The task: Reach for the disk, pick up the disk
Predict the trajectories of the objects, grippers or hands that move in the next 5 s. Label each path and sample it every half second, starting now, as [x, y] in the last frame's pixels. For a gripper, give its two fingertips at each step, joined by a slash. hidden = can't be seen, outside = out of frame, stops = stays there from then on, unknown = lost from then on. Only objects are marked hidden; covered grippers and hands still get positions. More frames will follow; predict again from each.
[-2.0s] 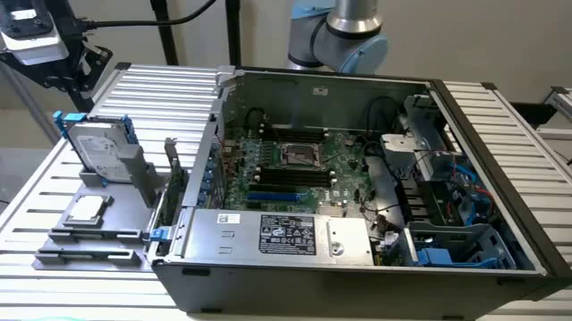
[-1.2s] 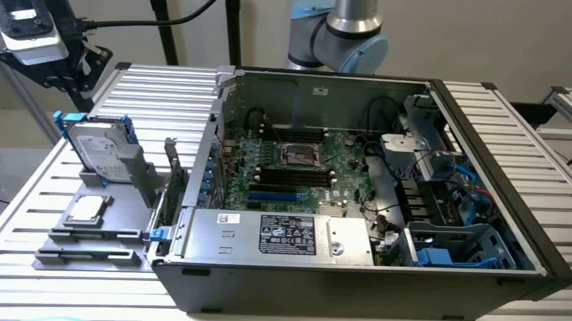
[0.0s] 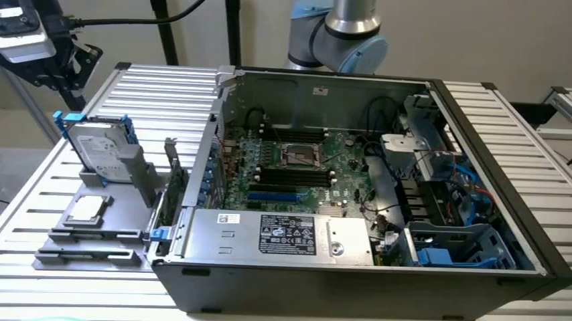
black two-finger gripper: [76, 110]/[81, 108] [67, 105]/[72, 102] [63, 102]/[69, 100] stops

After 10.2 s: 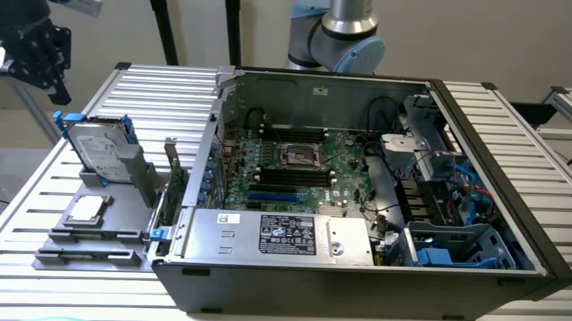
black two-finger gripper: [61, 103]/[64, 101] [62, 102]/[66, 99] [62, 102]/[68, 97] [60, 104]/[71, 95] [57, 107]/[72, 91] [59, 111]/[75, 95] [62, 115]/[77, 99] [65, 119]/[80, 103] [67, 123]/[81, 107] [69, 126]/[83, 110] [71, 130]/[84, 114]

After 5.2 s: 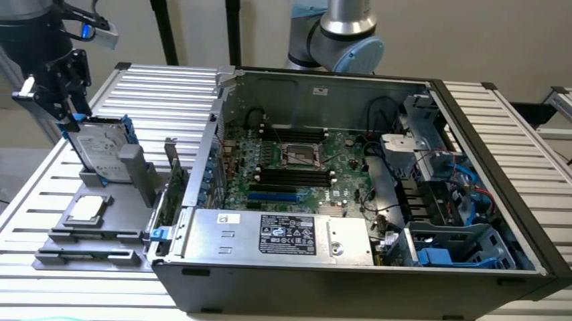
black two-finger gripper: [71, 131]/[85, 115] [72, 134]/[86, 118] [73, 137]/[86, 120] [73, 138]/[87, 121] [74, 140]/[88, 123] [75, 141]/[88, 124] [75, 141]/[88, 124] [76, 141]/[88, 125] [77, 140]/[86, 127] stops

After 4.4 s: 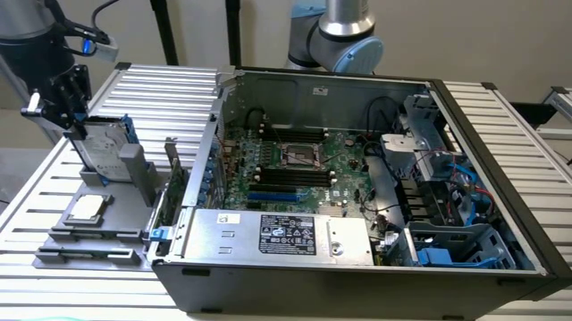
hard disk in blue caddy: [102, 148] [102, 148] [101, 149] [101, 149] [101, 149] [101, 149] [100, 146] [98, 139] [95, 131] [91, 120] [88, 109]
black two-finger gripper: [78, 138]/[84, 128] [77, 139]/[84, 129] [77, 139]/[83, 130] [77, 140]/[83, 130] [77, 140]/[83, 130] [77, 140]/[83, 130] [74, 136]/[81, 126] [70, 128]/[76, 118] [64, 118]/[71, 108] [57, 106]/[63, 96] [52, 94]/[58, 84]

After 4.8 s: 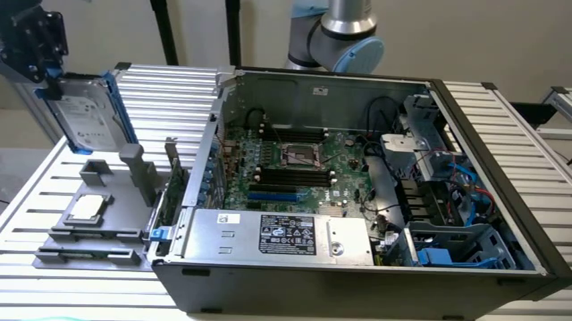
hard disk in blue caddy: [88, 113] [87, 102] [90, 91] [100, 78] [110, 66] [120, 54] [135, 51] [153, 50] [170, 49] [189, 47] [203, 48]
black two-finger gripper: [53, 99]/[59, 89] [51, 86]/[57, 76] [54, 72]/[60, 63] [63, 58]/[69, 50] [73, 44]/[78, 37] [82, 30]/[88, 23] [99, 26]/[104, 19] [118, 25]/[122, 17] [136, 23]/[140, 16] [156, 22]/[159, 15] [171, 23]/[174, 15]

